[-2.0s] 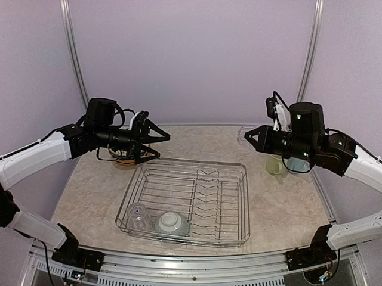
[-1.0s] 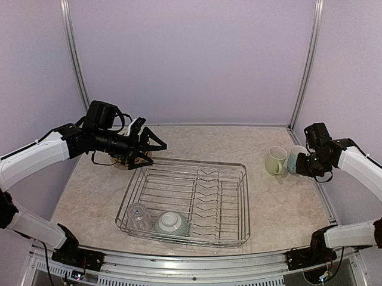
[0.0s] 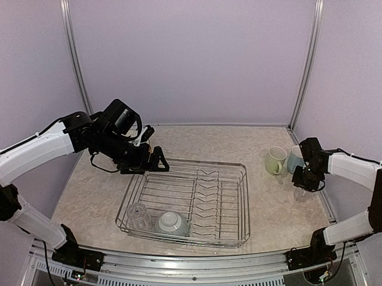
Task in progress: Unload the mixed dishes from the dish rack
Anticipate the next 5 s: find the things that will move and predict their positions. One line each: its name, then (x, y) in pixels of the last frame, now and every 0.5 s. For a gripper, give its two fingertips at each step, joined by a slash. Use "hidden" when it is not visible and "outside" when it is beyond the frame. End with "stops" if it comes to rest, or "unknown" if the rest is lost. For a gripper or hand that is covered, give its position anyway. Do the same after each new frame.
clear drinking glass: (139, 217) (139, 217) (139, 217) (139, 217) (139, 217) (138, 213) (138, 193) (155, 173) (172, 153) (178, 151) (184, 150)
robot's left gripper: (145, 172)/(168, 169) (136, 188)/(162, 192) (128, 199)/(155, 207) (127, 206)/(153, 215) (129, 210)/(151, 219) (130, 206)/(149, 213) (126, 184)/(145, 186) (146, 158)/(156, 146) (165, 154)/(169, 139) (178, 155)/(180, 139) (181, 153)/(182, 137)
robot's right gripper: (297, 184)/(303, 186) (294, 173)/(307, 179) (294, 154)/(314, 164) (289, 147)/(307, 159) (287, 134)/(302, 143) (282, 129)/(294, 137) (263, 136)/(273, 142) (207, 154)/(216, 155) (181, 154)/(187, 152) (183, 151)/(185, 150) (184, 149)/(184, 149)

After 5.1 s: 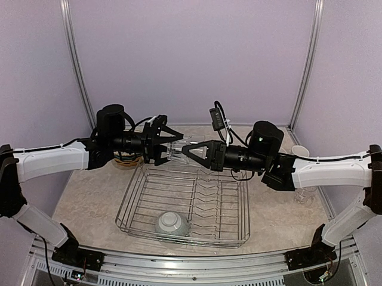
clear drinking glass: (186, 150) (195, 150) (246, 140) (282, 154) (306, 170) (310, 180) (310, 184) stops
robot's left gripper: (181, 154)/(181, 137) (168, 160)/(173, 138) (161, 163)/(169, 143) (161, 164)/(170, 144) (162, 168)/(173, 150) (162, 170)/(175, 152) (164, 169)/(177, 153) (166, 172)/(182, 158) (164, 187)/(187, 182) (161, 187)/(185, 184) (162, 187)/(186, 185)
robot's right gripper: (184, 150)/(184, 149) (190, 152)/(191, 152) (237, 138)/(239, 138) (291, 146)/(293, 146) (302, 164)/(303, 165) (308, 171)/(309, 172) (306, 177)/(307, 178) (302, 175)/(308, 179) (300, 171)/(313, 178) (302, 173)/(308, 176) (301, 174)/(310, 178)

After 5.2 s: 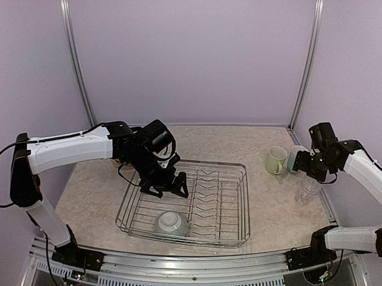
pale green bowl: (172, 226) (172, 226) (171, 226) (169, 225) (167, 222) (162, 200) (167, 180) (175, 166) (180, 163) (186, 161) (212, 157)
robot's left gripper: (163, 196)/(187, 196) (157, 212)/(183, 219) (158, 218)/(179, 225) (161, 216)/(173, 221) (159, 214)/(172, 218) (149, 195)/(162, 195) (152, 174)/(159, 167) (163, 165)/(168, 156) (169, 164)/(172, 154) (170, 168)/(175, 154) (163, 167)/(171, 150)
robot's right gripper: (295, 166)/(312, 174) (288, 158)/(308, 167) (286, 155)/(305, 163) (288, 142)/(307, 151) (277, 133)/(293, 141) (224, 147)/(240, 150) (183, 161)/(193, 165) (173, 156)/(177, 160) (176, 157)/(176, 158) (179, 159)/(179, 159) (199, 152)/(200, 152)

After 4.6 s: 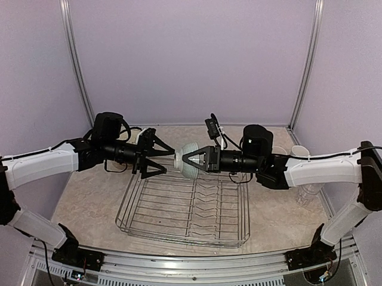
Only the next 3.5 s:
pale green bowl: (188, 160) (230, 160) (280, 174) (285, 189) (279, 194) (276, 194) stops
robot's left gripper: (166, 170)/(174, 152) (161, 168)/(170, 151) (160, 169)/(169, 152) (156, 168)/(166, 151) (155, 167)/(165, 152) (149, 159)/(160, 143) (119, 129)/(130, 115) (67, 107)/(74, 94)
robot's right gripper: (183, 159)/(184, 159) (219, 148)/(221, 148) (264, 170)/(265, 170) (269, 187)/(270, 187) (266, 197)/(267, 196) (262, 197)/(272, 196) (263, 164)/(285, 163) (276, 115)/(299, 114)

